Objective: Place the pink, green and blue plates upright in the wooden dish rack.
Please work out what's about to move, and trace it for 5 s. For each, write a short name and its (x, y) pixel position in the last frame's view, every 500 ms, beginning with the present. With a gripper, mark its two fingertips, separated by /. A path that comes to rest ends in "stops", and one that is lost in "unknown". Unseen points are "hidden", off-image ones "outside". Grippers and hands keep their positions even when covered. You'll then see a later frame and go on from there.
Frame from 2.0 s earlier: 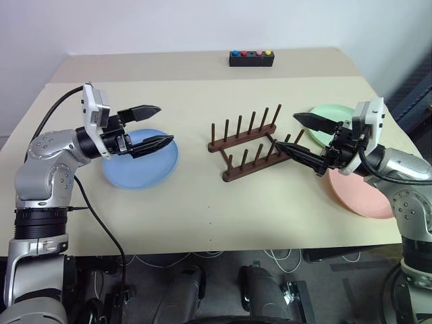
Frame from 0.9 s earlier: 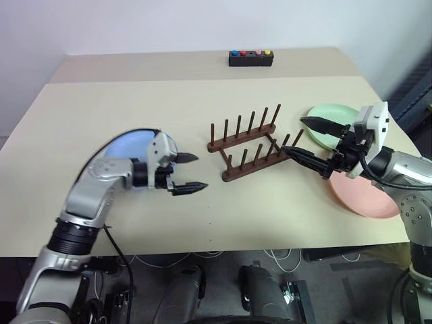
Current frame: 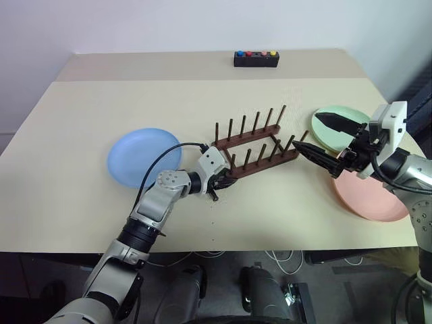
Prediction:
wooden dish rack: (259, 146) (257, 141) (267, 152) (272, 167) (271, 167) (271, 167) (271, 162) (271, 157) (269, 151) (266, 145) (265, 142)
left gripper: (228, 169)/(238, 179) (227, 167)/(236, 176) (229, 172)/(234, 185) (230, 179)/(234, 190) (224, 171)/(226, 178) (219, 176)/(220, 179) (227, 175)/(228, 178) (235, 174)/(236, 177) (238, 167)/(239, 169) (236, 163)/(238, 165) (234, 159)/(236, 162)
right gripper: (315, 115)/(292, 142) (329, 117)/(306, 145) (355, 147)/(336, 178) (355, 157)/(338, 184) (332, 172)/(324, 186) (310, 198)/(308, 203) (307, 191)/(306, 195) (304, 184)/(303, 188) (301, 177)/(300, 180) (295, 168)/(294, 170) (293, 162)/(292, 164)

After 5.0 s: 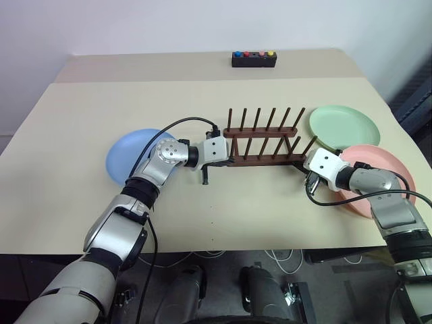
wooden dish rack: (265, 142) (263, 139) (263, 139) (264, 139) (265, 140) (267, 140) (265, 139) (264, 139) (262, 138) (259, 138) (256, 137)
pink plate: (375, 182) (373, 181) (373, 181) (376, 158) (381, 129) (380, 78) (355, 90) (331, 102) (310, 115) (304, 113) (299, 112)
green plate: (344, 129) (342, 128) (342, 128) (341, 127) (340, 125) (342, 125) (340, 124) (337, 123) (336, 123) (332, 121) (329, 120)
left gripper: (234, 159)/(236, 162) (228, 139)/(234, 167) (217, 135)/(219, 163) (217, 139)/(216, 171) (219, 137)/(220, 171) (221, 134)/(222, 169) (217, 135)/(219, 169) (213, 135)/(216, 169) (211, 134)/(215, 168) (213, 131)/(218, 165) (215, 128)/(221, 161)
right gripper: (293, 162)/(292, 164) (301, 142)/(286, 167) (358, 172)/(336, 196) (365, 164)/(349, 180) (372, 139)/(364, 148) (380, 92)/(377, 94) (363, 95)/(360, 97) (346, 97)/(343, 99) (336, 103)/(330, 106) (357, 109)/(341, 117) (378, 115)/(352, 129)

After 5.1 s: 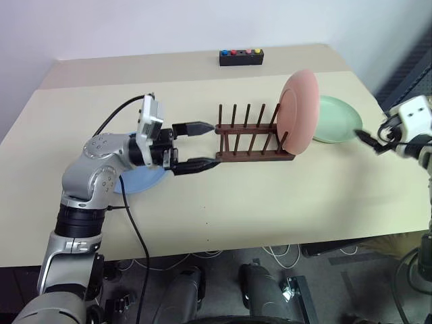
green plate: (329, 119) (327, 118) (329, 119) (331, 117) (348, 116) (365, 115) (359, 117) (361, 119) (362, 119) (367, 120) (370, 121)
left gripper: (215, 127)/(221, 161) (238, 109)/(253, 139) (276, 126)/(293, 160) (287, 128)/(300, 168) (293, 120)/(306, 162) (298, 113)/(311, 157) (297, 111)/(310, 154) (294, 110)/(309, 153) stops
right gripper: (382, 116)/(354, 131) (344, 129)/(325, 149) (332, 135)/(314, 153) (329, 136)/(315, 148) (332, 127)/(317, 138) (334, 118)/(318, 129) (357, 121)/(336, 133) (350, 123)/(331, 138) (351, 121)/(330, 140) (353, 115)/(328, 136) (356, 112)/(333, 132)

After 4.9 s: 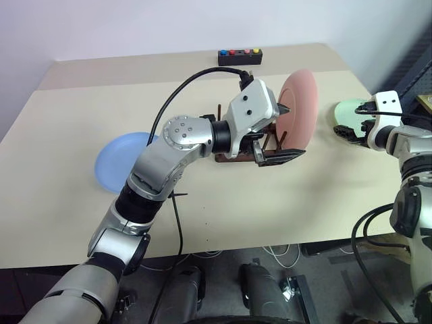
pink plate: (296, 111) (296, 111) (296, 111) (296, 111) (296, 111) (296, 111) (304, 113) (301, 113) (301, 113) (302, 113) (307, 113)
green plate: (369, 122) (375, 117) (376, 132) (376, 131) (388, 135) (396, 5) (331, 0) (298, 42) (279, 79) (275, 98) (272, 107)
left gripper: (291, 109)/(306, 151) (293, 108)/(308, 151) (293, 108)/(309, 151) (292, 111)/(308, 153) (289, 105)/(306, 147) (262, 98)/(284, 133) (200, 120)/(218, 147) (192, 128)/(210, 155) (196, 127)/(214, 156) stops
right gripper: (357, 108)/(333, 128) (352, 126)/(329, 149) (356, 112)/(329, 136) (356, 132)/(343, 151) (361, 135)/(356, 144) (402, 3)/(400, 5) (365, 0)/(361, 0) (326, 20)/(321, 22) (298, 65)/(293, 67) (286, 89)/(281, 91) (284, 96)/(277, 100)

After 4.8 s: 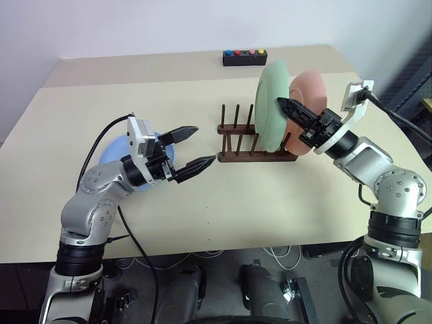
pink plate: (304, 113) (310, 114) (316, 116) (319, 116) (319, 116) (319, 116) (319, 116) (321, 116) (321, 116) (322, 117) (324, 118)
green plate: (272, 105) (271, 109) (270, 112) (269, 113) (269, 113) (269, 113) (269, 113) (271, 113) stops
blue plate: (136, 162) (136, 162) (136, 162) (136, 162) (135, 161) (134, 161) (136, 160) (147, 138) (169, 85) (188, 72) (207, 58)
left gripper: (199, 128)/(217, 157) (201, 128)/(218, 157) (202, 128)/(219, 158) (190, 132)/(203, 158) (156, 143)/(160, 159) (123, 154)/(117, 159) (115, 165)/(111, 166) (121, 143)/(119, 145) (138, 99)/(137, 102) (153, 91)/(153, 94) (168, 82)/(169, 86)
right gripper: (281, 98)/(277, 99) (289, 94)/(278, 100) (296, 89)/(280, 101) (296, 93)/(278, 112) (282, 110)/(270, 138) (268, 128)/(262, 164) (265, 131)/(260, 167) (266, 132)/(258, 166) (255, 121)/(245, 156) (238, 106)/(234, 140) (221, 91)/(223, 124)

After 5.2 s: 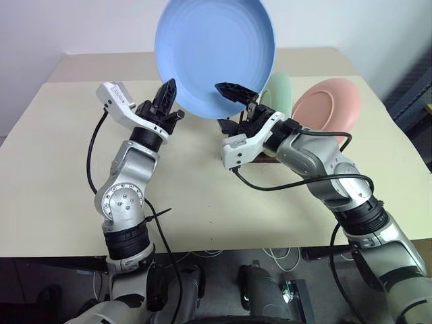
pink plate: (325, 118) (323, 118) (322, 117) (317, 115) stops
blue plate: (215, 53) (244, 30) (280, 0) (278, 1) (241, 40) (246, 74) (245, 79) (245, 74) (243, 94) (233, 111) (233, 112)
left gripper: (173, 79)/(175, 82) (166, 81)/(170, 82) (155, 84)/(161, 80) (155, 89)/(177, 93) (165, 114)/(182, 134) (164, 112)/(181, 135) (161, 110)/(180, 134) stops
right gripper: (215, 85)/(218, 117) (227, 53)/(228, 73) (242, 10)/(239, 20) (288, 0)/(283, 0) (254, 7)/(250, 9) (253, 48)/(249, 50) (253, 54)/(248, 55) (254, 44)/(250, 45) (250, 67)/(246, 68) (241, 63)/(234, 65) (249, 40)/(241, 42)

